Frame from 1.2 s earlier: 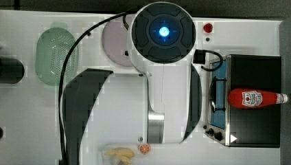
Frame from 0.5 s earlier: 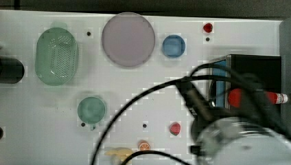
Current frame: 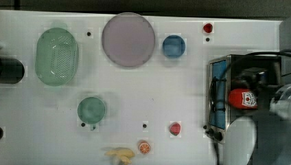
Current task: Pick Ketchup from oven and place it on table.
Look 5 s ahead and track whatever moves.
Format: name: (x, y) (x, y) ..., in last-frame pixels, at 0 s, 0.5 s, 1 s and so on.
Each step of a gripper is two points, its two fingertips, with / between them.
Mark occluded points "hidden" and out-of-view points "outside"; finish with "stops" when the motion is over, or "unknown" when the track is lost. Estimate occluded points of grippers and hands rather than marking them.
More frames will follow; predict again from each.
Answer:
red ketchup bottle: (256, 98) (256, 98) (256, 99) (256, 97) (264, 91) (272, 85) hidden hidden (151, 75) (161, 89) (163, 94)
gripper: (252, 114)/(244, 82) (266, 116)/(264, 90) (260, 116)/(259, 93) (249, 111)/(250, 90) (251, 113)/(251, 95) (271, 100)/(269, 79) (218, 74)/(207, 51) (142, 78)/(127, 63) (152, 92)/(140, 80) (162, 103)/(153, 92) (160, 106)/(149, 92)

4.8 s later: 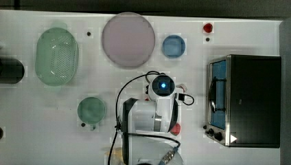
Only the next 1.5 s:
gripper: (163, 108)/(153, 94) (159, 103)/(147, 88) (162, 95)/(147, 76) (165, 80)/(141, 53)

